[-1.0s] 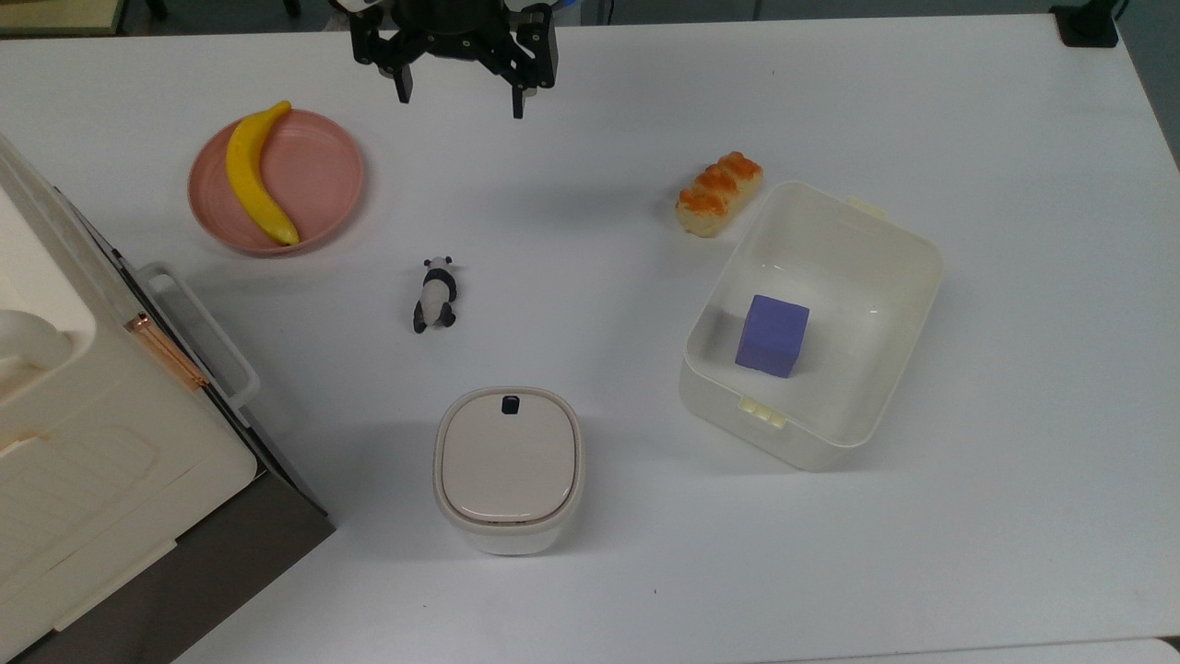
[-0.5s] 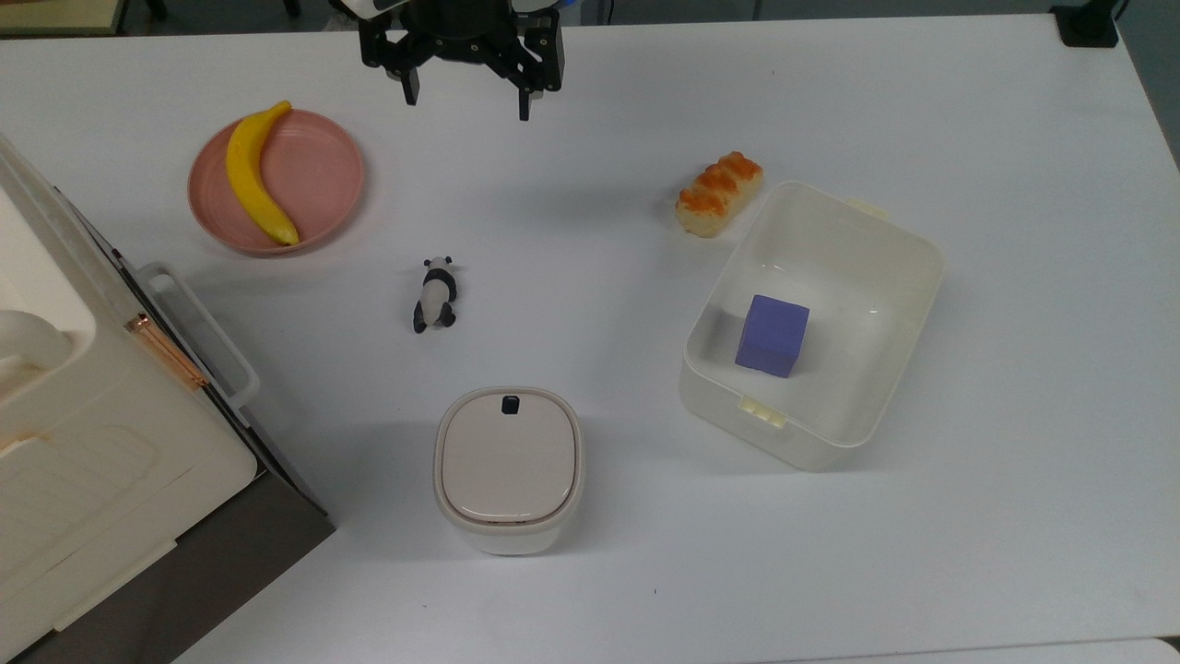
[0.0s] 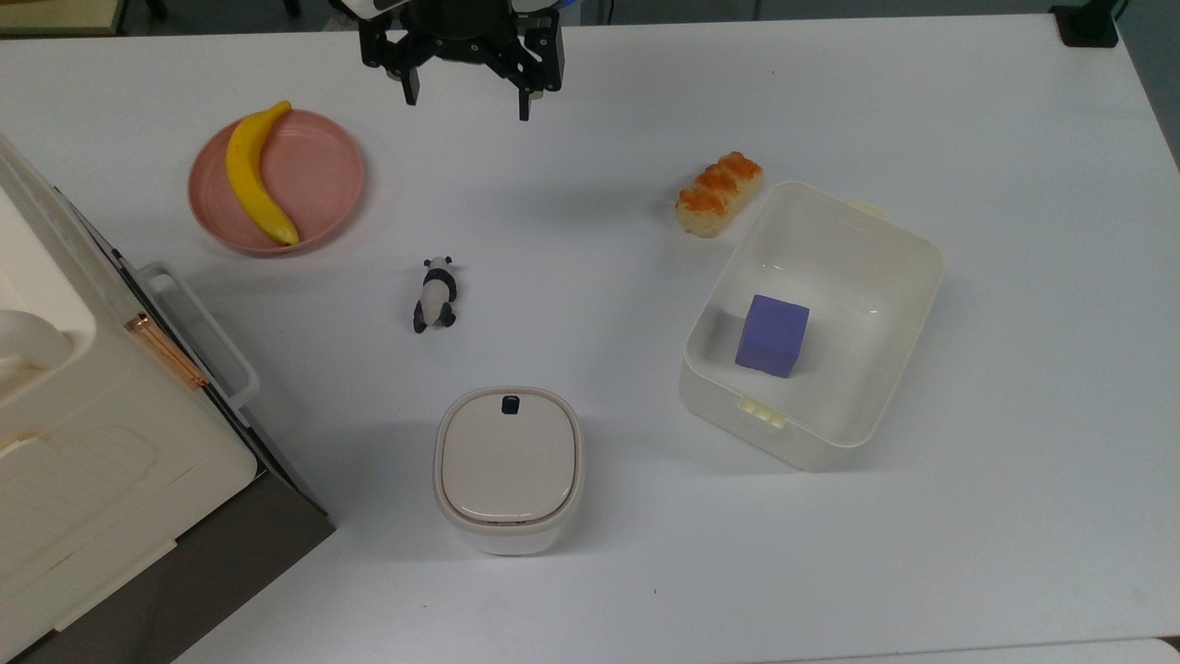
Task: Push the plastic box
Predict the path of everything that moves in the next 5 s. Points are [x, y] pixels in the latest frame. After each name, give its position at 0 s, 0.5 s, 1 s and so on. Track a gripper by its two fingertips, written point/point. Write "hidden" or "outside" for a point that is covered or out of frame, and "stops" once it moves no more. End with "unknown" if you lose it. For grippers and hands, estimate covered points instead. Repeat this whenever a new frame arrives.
translucent plastic box: [811, 325] [811, 325] [811, 325] [811, 325] [811, 325] [811, 325] [811, 325] [825, 328] [865, 345] stops
purple cube: [773, 336] [773, 336] [773, 336] [773, 336] [773, 336] [773, 336] [773, 336] [785, 338] [823, 354] stops
gripper: [417, 99]/[519, 112] [417, 99]/[519, 112] [417, 99]/[519, 112] [432, 106]/[533, 114] [479, 144]/[568, 107] [587, 212]/[646, 153] [655, 289]/[694, 227] [696, 307]/[732, 246] [746, 324]/[783, 268] [715, 318]/[764, 265] [518, 203]/[613, 188]

